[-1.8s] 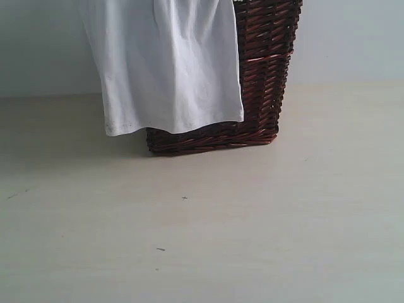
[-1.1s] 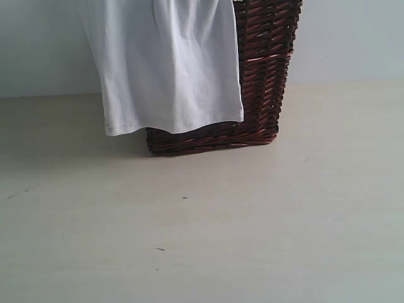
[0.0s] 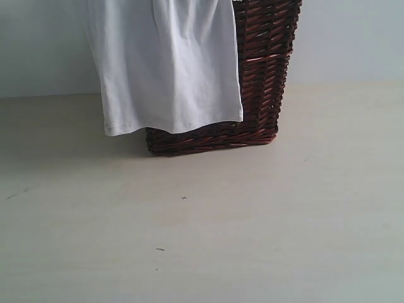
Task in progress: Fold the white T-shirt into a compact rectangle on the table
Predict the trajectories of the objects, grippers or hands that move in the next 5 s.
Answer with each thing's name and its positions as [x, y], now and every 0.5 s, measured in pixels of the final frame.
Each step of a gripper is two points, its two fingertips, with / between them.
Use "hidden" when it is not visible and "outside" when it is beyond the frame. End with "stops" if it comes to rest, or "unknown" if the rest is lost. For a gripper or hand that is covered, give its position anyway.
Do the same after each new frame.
white T-shirt with red lettering: [167, 56] [167, 56] [167, 56] [167, 56] [164, 45] [69, 10] hidden hidden [54, 76] [233, 121] [257, 171]
dark brown wicker basket: [207, 67] [207, 67] [207, 67] [207, 67] [207, 67] [203, 69] [195, 74] stops
robot's left gripper: outside [95, 115]/[96, 115] [107, 51]/[121, 60] [92, 40]/[149, 69] [106, 28]/[122, 33] outside outside outside outside outside outside

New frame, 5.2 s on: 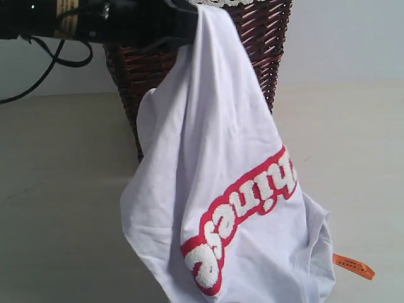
white T-shirt with red lettering: [226, 193] [211, 215] [201, 222] stops
robot's left gripper: [215, 33]/[216, 33] [141, 100]/[154, 105] [51, 123]/[69, 129] [149, 80]/[150, 80] [148, 54]/[148, 55] [144, 46]/[145, 46] outside outside outside outside outside

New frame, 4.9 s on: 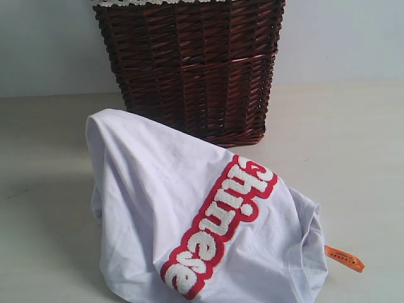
white T-shirt with red lettering: [201, 222] [201, 222] [201, 222] [201, 222] [201, 222] [198, 223] [184, 228] [177, 231] [177, 231] [178, 229] [185, 233]
robot's right gripper: outside outside outside [342, 209]/[346, 208] [273, 277]/[267, 240] outside [185, 282]/[184, 281] [215, 259]/[216, 216] [262, 241]/[274, 222] [268, 232]/[268, 231] [268, 228]/[268, 227]

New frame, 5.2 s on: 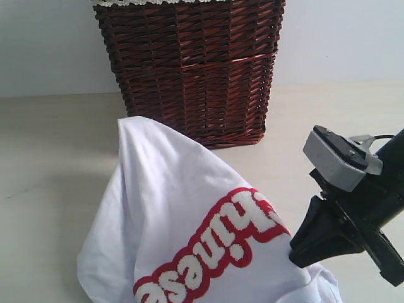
white T-shirt with red lettering: [188, 237] [188, 240] [193, 236] [198, 233] [203, 230] [193, 231] [186, 231] [186, 231] [187, 231] [197, 230] [206, 229]
robot's right gripper: [293, 262]/[291, 257] [316, 240]/[324, 217] [305, 288]/[305, 277] [308, 195]/[308, 193] [287, 261]/[285, 257] outside/[225, 302] [261, 165]/[267, 121] [287, 266]/[286, 236] [266, 261]/[271, 235] [264, 249]/[265, 247] [299, 174]/[300, 173]

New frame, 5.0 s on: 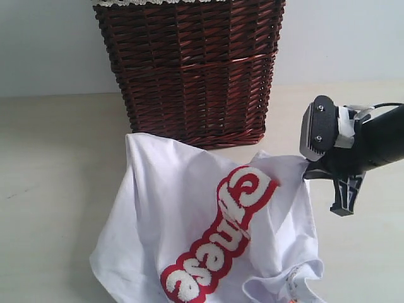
white T-shirt with red lettering: [206, 229] [213, 228] [213, 230] [270, 233] [322, 235] [322, 235] [322, 235] [322, 235] [314, 240] [297, 250] [297, 250]
robot's right gripper: [299, 174]/[300, 173] [334, 157]/[347, 133] [279, 245]/[279, 245] outside [362, 160]/[373, 140] [384, 228]/[384, 227] outside [383, 201]/[383, 201] [272, 215]/[272, 214] [222, 251]/[222, 251] [320, 150]/[343, 133]

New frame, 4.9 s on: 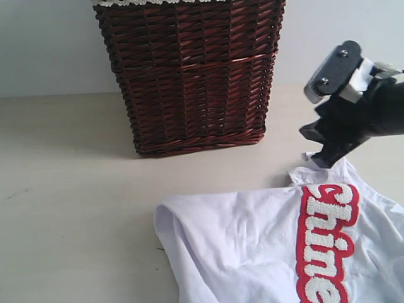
white T-shirt with red lettering: [297, 250] [297, 250] [301, 244] [306, 241] [308, 241] [308, 241] [313, 241] [314, 241] [314, 240] [313, 237] [312, 235]
robot's right gripper: [301, 136]/[319, 115] [308, 147]/[331, 142] [318, 152]/[319, 151] [336, 130]/[351, 125] [346, 115]/[374, 104] [373, 259]/[373, 259] [393, 260]/[393, 259] outside [386, 228]/[386, 228] [370, 216]/[370, 216] [374, 180]/[384, 171]

